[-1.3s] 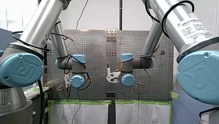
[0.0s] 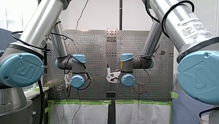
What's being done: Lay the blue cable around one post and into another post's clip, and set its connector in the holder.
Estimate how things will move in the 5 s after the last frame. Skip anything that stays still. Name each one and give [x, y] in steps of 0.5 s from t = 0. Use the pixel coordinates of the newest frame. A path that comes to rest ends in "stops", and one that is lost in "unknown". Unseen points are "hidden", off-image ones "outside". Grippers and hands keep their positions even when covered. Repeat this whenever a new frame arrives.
blue cable: [79, 97] [79, 97] [78, 97] [77, 98] [78, 98] [78, 98] [79, 94] [79, 89] [78, 80] [73, 72] [65, 66]
robot's left gripper: [86, 75] [86, 75] [85, 78] [84, 79] [84, 79] [84, 79] [83, 77] [85, 67] [84, 54] [75, 48] [66, 39]
robot's right gripper: [119, 74] [119, 74] [119, 73] [119, 73] [115, 82] [116, 85] [115, 76] [115, 62] [115, 44] [114, 31] [108, 35]

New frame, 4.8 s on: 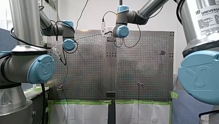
blue cable: [68, 69] [62, 61] [61, 57] [62, 56] [60, 56] [59, 57] [59, 59] [59, 60] [60, 60] [60, 61] [61, 61]
robot's left gripper: [69, 45] [63, 31] [65, 27] [63, 26] [62, 25] [60, 30] [60, 34] [60, 37] [60, 39] [62, 42] [64, 47]
robot's right gripper: [110, 32] [105, 35] [102, 28] [101, 26] [100, 30] [99, 34] [99, 36] [101, 37] [101, 37] [104, 37] [109, 44]

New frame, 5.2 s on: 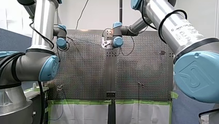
blue cable: [62, 61] [64, 60] [67, 60] [71, 59] [75, 58] [80, 59] [83, 60] [86, 63] [87, 65] stops
robot's left gripper: [64, 47] [64, 48] [67, 49] [67, 49] [67, 49] [67, 49] stops
robot's right gripper: [111, 46] [112, 53] [118, 53] [128, 53] [140, 61] [152, 75] [160, 82] [164, 95] [161, 94] [159, 89] [158, 91]

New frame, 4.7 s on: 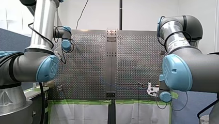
robot's left gripper: [68, 49] [68, 49] [68, 49] [65, 48] [61, 48] [61, 44] [59, 30] [62, 18] [67, 15] [64, 23] [64, 26]
robot's right gripper: [158, 89] [157, 93] [154, 94] [151, 94] [149, 94] stops

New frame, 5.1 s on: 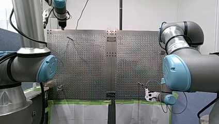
robot's left gripper: [63, 26] [62, 29] [62, 32] [62, 32] [62, 32] [63, 31] [69, 29] [75, 42] [79, 50] [89, 50] [100, 52]

